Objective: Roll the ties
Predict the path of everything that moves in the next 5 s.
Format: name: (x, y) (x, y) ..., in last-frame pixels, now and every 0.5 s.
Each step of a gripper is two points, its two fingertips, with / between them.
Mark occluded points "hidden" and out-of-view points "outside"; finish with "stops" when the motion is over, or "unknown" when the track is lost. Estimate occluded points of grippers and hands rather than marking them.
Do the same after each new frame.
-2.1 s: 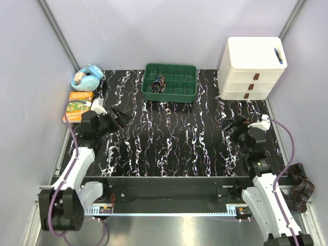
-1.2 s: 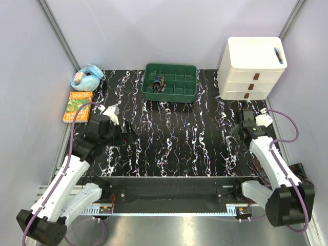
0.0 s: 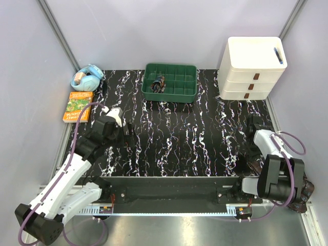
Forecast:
brown patterned tie: (292, 188) (292, 188) (292, 188) (291, 187) (286, 184) (268, 173) (242, 161) (225, 153) stops
robot's left gripper: (121, 140)/(137, 139) (121, 140)/(137, 140) (122, 141)/(139, 141) (123, 141)/(139, 142) (122, 141)/(139, 142) (121, 140)/(138, 140) (114, 141)/(131, 137) (113, 149)/(127, 141) (121, 146)/(132, 140) (135, 145)/(146, 141) (141, 143)/(149, 139)
robot's right gripper: (248, 152)/(252, 161) (252, 148)/(256, 158) (252, 155)/(255, 165) (253, 160)/(255, 165) (251, 161)/(251, 161) (219, 142)/(219, 142) (166, 136)/(166, 136) (144, 139)/(154, 141) (194, 126)/(204, 133) (223, 143)/(230, 151) (222, 147)/(229, 155)

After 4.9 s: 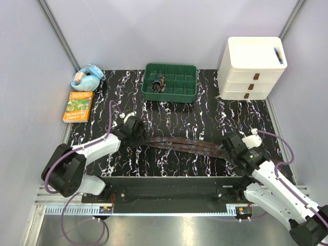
brown patterned tie: (225, 153) (225, 153) (225, 153) (224, 154) (223, 154) (223, 154) (223, 154) (223, 154) (221, 149) stops
robot's left gripper: (140, 144)/(150, 140) (141, 141)/(147, 138) (143, 141)/(146, 140) (141, 143)/(142, 142) (133, 145)/(139, 142) (136, 147)/(143, 144) (137, 144)/(145, 140) (142, 142)/(144, 141) (142, 139)/(142, 139) stops
robot's right gripper: (222, 146)/(229, 155) (221, 148)/(228, 156) (222, 150)/(228, 157) (224, 151)/(229, 158) (217, 149)/(222, 155) (209, 144)/(213, 150) (207, 143)/(211, 149) (207, 143)/(211, 148) (198, 139)/(202, 145) (202, 140)/(204, 143) (204, 142)/(204, 142)

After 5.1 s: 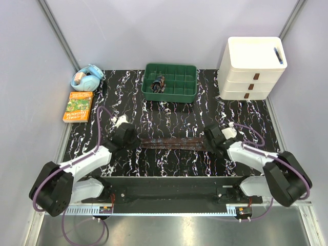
brown patterned tie: (219, 148) (220, 149) (220, 149) (219, 150) (219, 150) (218, 150) (218, 151) (216, 151) (213, 151) stops
robot's left gripper: (140, 141)/(140, 141) (139, 141)/(139, 141) (138, 143)/(138, 143) (131, 144)/(143, 141) (132, 149)/(140, 144) (135, 149)/(140, 144) (136, 147)/(138, 146) (135, 138)/(135, 138) stops
robot's right gripper: (205, 142)/(205, 142) (208, 148)/(208, 148) (205, 150)/(205, 150) (191, 140)/(191, 141) (179, 142)/(179, 142) (178, 144)/(178, 144) (177, 144)/(177, 144) (175, 145)/(175, 145) (163, 142)/(163, 142) (145, 142)/(145, 142) (142, 143)/(142, 143)

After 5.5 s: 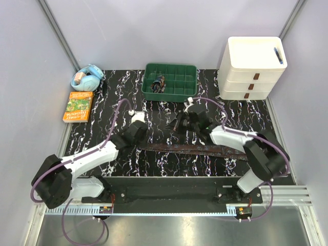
robot's left gripper: (144, 139)/(144, 139) (147, 145)/(147, 145) (146, 146)/(149, 147) (144, 147)/(150, 148) (142, 145)/(151, 147) (145, 150)/(152, 151) (118, 144)/(131, 139) (118, 145)/(127, 140) (124, 144)/(127, 142) (127, 137)/(128, 137) (142, 141)/(143, 141)
robot's right gripper: (165, 128)/(165, 128) (178, 135)/(178, 135) (178, 136)/(178, 136) (176, 136)/(176, 136) (164, 131)/(164, 131) (153, 126)/(157, 127) (156, 132)/(160, 133) (164, 139)/(167, 141) (164, 140)/(167, 141) (166, 142)/(168, 143) (173, 138)/(175, 140)

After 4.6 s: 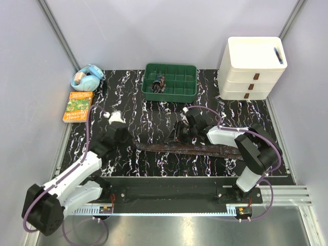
robot's left gripper: (130, 137)/(131, 137) (144, 142)/(144, 142) (150, 147)/(150, 147) (150, 150)/(151, 150) (150, 150)/(152, 150) (149, 150)/(152, 151) (149, 150)/(153, 151) (149, 150)/(153, 151) (147, 150)/(156, 152) (135, 142)/(146, 141) (130, 150)/(138, 147)
robot's right gripper: (166, 141)/(168, 142) (175, 136)/(177, 137) (168, 129)/(170, 130) (155, 136)/(157, 137) (154, 144)/(157, 145) (154, 148)/(157, 149) (150, 148)/(153, 149) (150, 149)/(152, 150) stops

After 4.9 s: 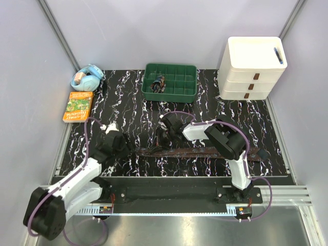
brown patterned tie: (210, 153) (210, 153) (210, 153) (210, 153) (211, 153) (216, 153) (225, 154) (229, 154) (228, 154) (226, 154) (225, 154)
robot's left gripper: (126, 150)/(135, 147) (135, 151)/(140, 148) (138, 150)/(139, 150) (135, 150)/(135, 150) (133, 147)/(133, 147) (138, 144)/(138, 144) (149, 145)/(149, 145) (155, 148)/(155, 148) (156, 152)/(156, 152) (154, 150)/(159, 153) (156, 149)/(164, 154)
robot's right gripper: (150, 151)/(150, 151) (150, 151)/(150, 151) (150, 151)/(150, 151) (148, 151)/(149, 151) (156, 149)/(159, 149) (171, 148)/(174, 149) (181, 143)/(183, 144) (189, 139)/(191, 141) (188, 138)/(190, 140) (188, 138)/(190, 139) (187, 135)/(189, 137)

